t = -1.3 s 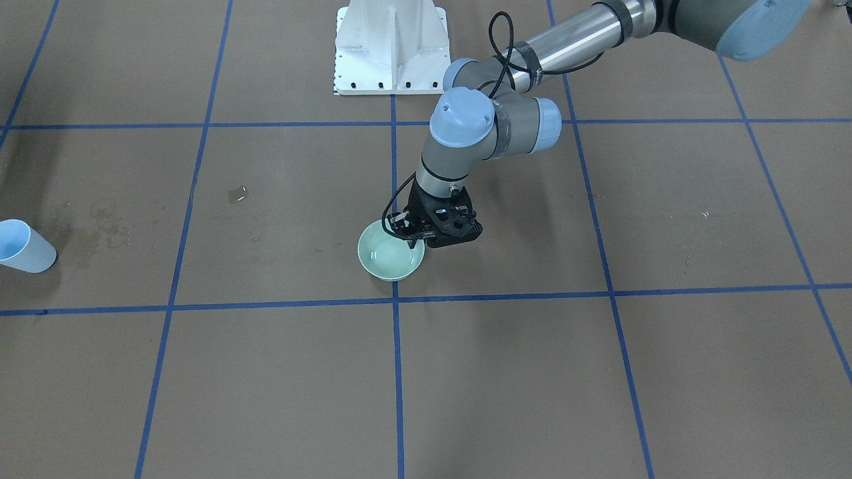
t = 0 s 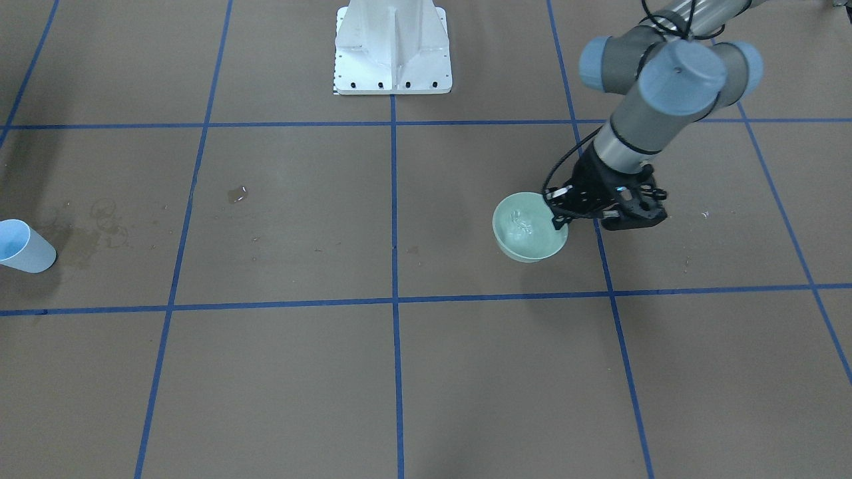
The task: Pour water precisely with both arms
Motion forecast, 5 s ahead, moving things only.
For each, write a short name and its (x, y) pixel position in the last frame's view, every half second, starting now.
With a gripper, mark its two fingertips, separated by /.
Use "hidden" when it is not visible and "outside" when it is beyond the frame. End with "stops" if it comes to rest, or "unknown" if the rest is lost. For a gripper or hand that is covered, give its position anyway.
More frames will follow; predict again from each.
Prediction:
pale green bowl: (530, 228) (612, 216) (685, 205) (692, 210) stops
robot's left gripper: (555, 225)/(554, 226) (673, 207)/(672, 207) (708, 208)/(707, 207) (714, 213)/(713, 213) (715, 213)/(715, 213) (716, 214)/(715, 214) (735, 215)/(710, 214) (749, 213)/(709, 211) (832, 214)/(776, 211) outside outside

